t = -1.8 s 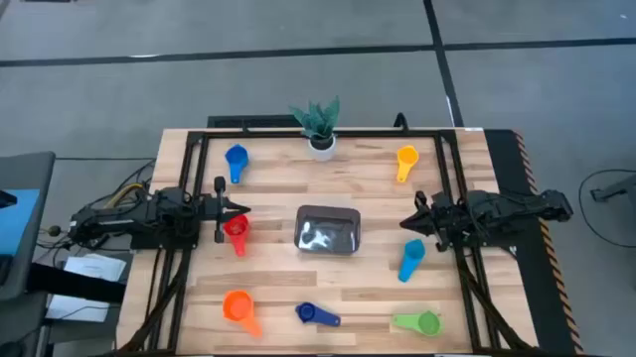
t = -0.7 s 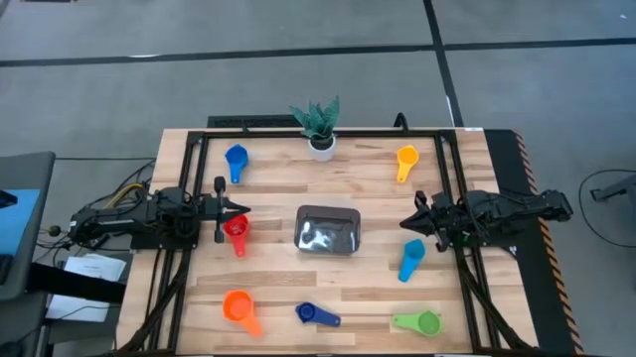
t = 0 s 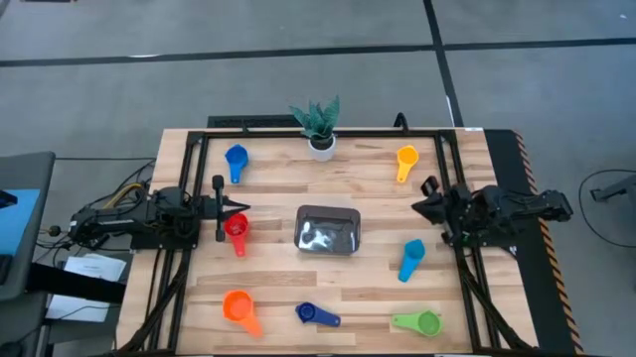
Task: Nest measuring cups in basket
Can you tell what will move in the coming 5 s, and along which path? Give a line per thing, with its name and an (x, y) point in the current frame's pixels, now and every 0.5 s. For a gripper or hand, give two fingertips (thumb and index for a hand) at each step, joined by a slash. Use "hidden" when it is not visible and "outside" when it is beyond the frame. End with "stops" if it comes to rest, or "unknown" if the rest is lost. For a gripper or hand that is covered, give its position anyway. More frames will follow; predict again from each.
red measuring cup: (237, 233) (237, 233) (237, 233) (237, 233) (237, 233) (237, 233) (237, 233) (237, 233) (238, 233) (241, 234) (244, 251)
robot's left gripper: (250, 207)/(250, 207) (243, 184)/(243, 184) (246, 183)/(246, 183) (247, 202)/(247, 202) (246, 242)/(246, 242) (216, 240)/(223, 240) (214, 230)/(230, 226) (219, 232)/(230, 228) (223, 229)/(228, 228) (228, 229)/(228, 229) (239, 248)/(239, 248)
robot's right gripper: (413, 206)/(412, 205) (425, 157)/(425, 157) (408, 175)/(408, 175) (395, 187)/(395, 187) (377, 216)/(378, 216) (376, 226)/(377, 225) (370, 218)/(374, 213) (372, 219)/(377, 213) (372, 217)/(377, 212) (372, 218)/(377, 214) (375, 227)/(379, 222)

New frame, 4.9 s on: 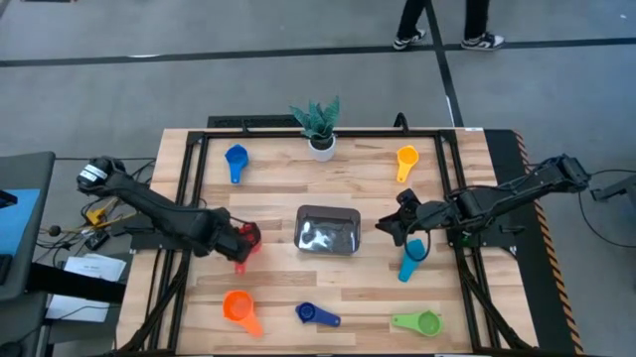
red measuring cup: (246, 244) (236, 281) (232, 304) (232, 310) (232, 312) (232, 313) (232, 313) (231, 314) (231, 314) (233, 315) (238, 316)
robot's left gripper: (238, 242)/(238, 242) (229, 276)/(230, 276) (227, 299)/(227, 299) (228, 300)/(228, 300) (225, 304)/(226, 304) (221, 305)/(223, 306) (212, 309)/(224, 312) (202, 323)/(210, 328) (204, 322)/(211, 326) (209, 329)/(216, 333) (217, 330)/(224, 334)
robot's right gripper: (375, 226)/(379, 221) (375, 225)/(379, 221) (370, 217)/(372, 214) (373, 222)/(375, 219) (369, 225)/(373, 221) (357, 234)/(360, 230) (353, 234)/(356, 228) (353, 240)/(355, 235) (354, 242)/(355, 236) (353, 242)/(355, 236) (354, 256)/(355, 250)

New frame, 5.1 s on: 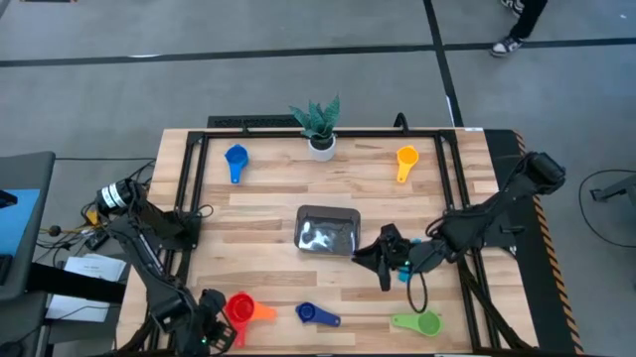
gray plastic basket: (327, 230) (327, 230) (327, 230) (327, 230) (327, 230) (327, 230) (334, 223) stops
robot's left gripper: (214, 335)/(221, 338) (219, 338)/(226, 342) (227, 335)/(233, 339) (234, 346)/(241, 349) (237, 341)/(244, 343) (236, 338)/(243, 341) (237, 339)/(244, 341) (238, 334)/(245, 337) (231, 328)/(239, 331) (229, 320)/(236, 323) (223, 313)/(230, 317)
robot's right gripper: (351, 261)/(352, 255) (317, 288)/(319, 281) (288, 304)/(290, 296) (273, 303)/(274, 294) (271, 290)/(271, 282) (270, 279)/(270, 278) (268, 283)/(268, 283) (272, 297)/(272, 297) (268, 292)/(268, 291) (267, 289)/(267, 289) (275, 285)/(275, 285)

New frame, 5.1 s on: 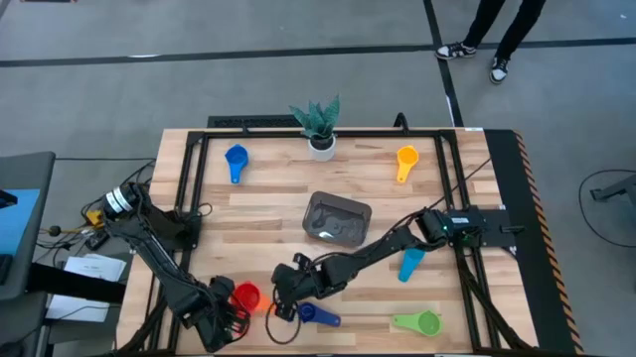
robot's left gripper: (222, 315)/(230, 318) (227, 325)/(234, 328) (237, 323)/(244, 325) (248, 320)/(255, 322) (247, 321)/(255, 323) (248, 310)/(255, 313) (275, 279)/(281, 284) (319, 250)/(325, 257) (328, 227)/(334, 234) (326, 216)/(333, 222) (325, 188)/(330, 195)
robot's right gripper: (277, 290)/(277, 290) (275, 295)/(275, 295) (276, 306)/(276, 306) (273, 318)/(274, 318) (275, 319)/(275, 314) (282, 304)/(282, 299) (314, 270)/(314, 265) (361, 253)/(361, 249) (406, 234)/(406, 230) (406, 228)/(407, 224) (379, 231)/(379, 227)

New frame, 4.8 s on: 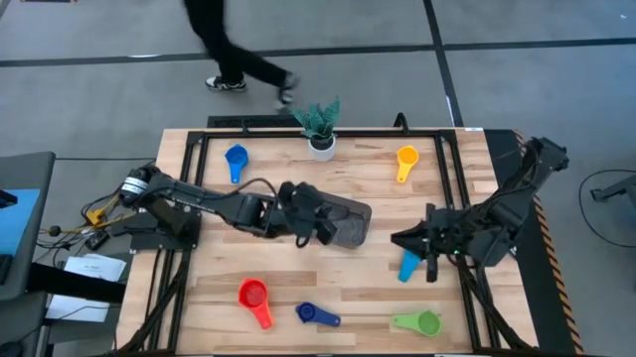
human hand: outside outside outside outside outside outside outside (602, 323)/(594, 307) (534, 138)/(526, 128) outside outside
robot's left gripper: (327, 199)/(333, 206) (312, 177)/(316, 183) (283, 155)/(286, 159) (258, 151)/(264, 154) (248, 152)/(256, 151) (243, 146)/(251, 145) (233, 145)/(241, 144) (232, 142)/(240, 143) (228, 145)/(236, 147) (230, 149)/(235, 150) (234, 148)/(234, 148)
robot's right gripper: (390, 239)/(390, 234) (367, 208)/(368, 204) (363, 191)/(365, 188) (373, 180)/(375, 178) (377, 168)/(378, 166) (371, 166)/(372, 164) (372, 161)/(375, 162) (372, 161)/(375, 162) (373, 160)/(375, 161) (373, 160)/(375, 161) (370, 167)/(372, 168)

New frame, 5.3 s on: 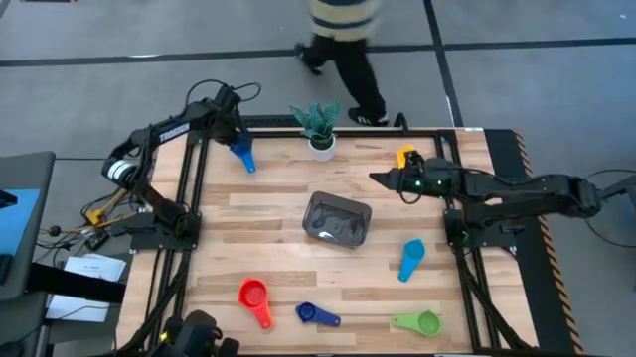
blue measuring cup: (242, 151) (247, 191) (252, 231) (257, 272) (256, 295) (254, 298) stops
robot's left gripper: (234, 141)/(234, 141) (239, 148)/(239, 148) (252, 202)/(252, 202) (243, 265)/(243, 265) (242, 286)/(242, 286) (241, 287)/(242, 288) (237, 289)/(244, 291) (237, 299)/(242, 301) (233, 309)/(235, 310) (238, 316)/(238, 316) (252, 306)/(252, 306)
robot's right gripper: (368, 174)/(370, 175) (369, 187)/(371, 187) (370, 220)/(371, 218) (372, 224)/(373, 223) (371, 218)/(372, 217) (371, 218)/(372, 217) (371, 217)/(372, 216) (369, 218)/(370, 217) (367, 216)/(368, 214) (360, 243)/(361, 241) (352, 254)/(353, 253)

